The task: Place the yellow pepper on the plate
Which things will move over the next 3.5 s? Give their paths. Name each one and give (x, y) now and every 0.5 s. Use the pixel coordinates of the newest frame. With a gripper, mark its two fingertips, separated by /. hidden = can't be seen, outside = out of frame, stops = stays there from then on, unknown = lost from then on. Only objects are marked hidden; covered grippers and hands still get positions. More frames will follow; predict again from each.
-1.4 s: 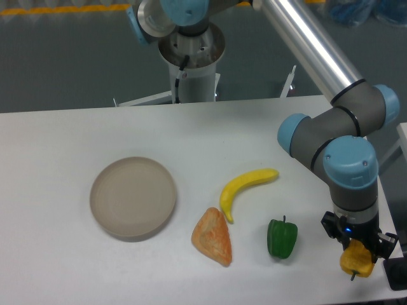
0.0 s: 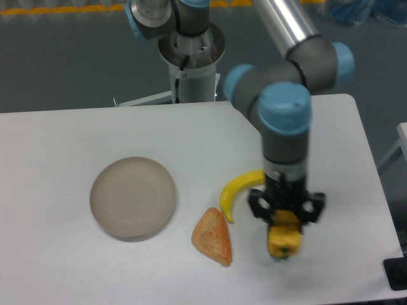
yellow bell pepper: (284, 235) (194, 206) (151, 193) (146, 194) (142, 194) stops
gripper: (291, 230)/(276, 228) (185, 194)/(172, 194) (155, 191)/(144, 189) (149, 191)/(139, 187) (149, 196)/(137, 191) (157, 197)/(127, 186) (159, 197)/(128, 186) (205, 189)/(171, 178)

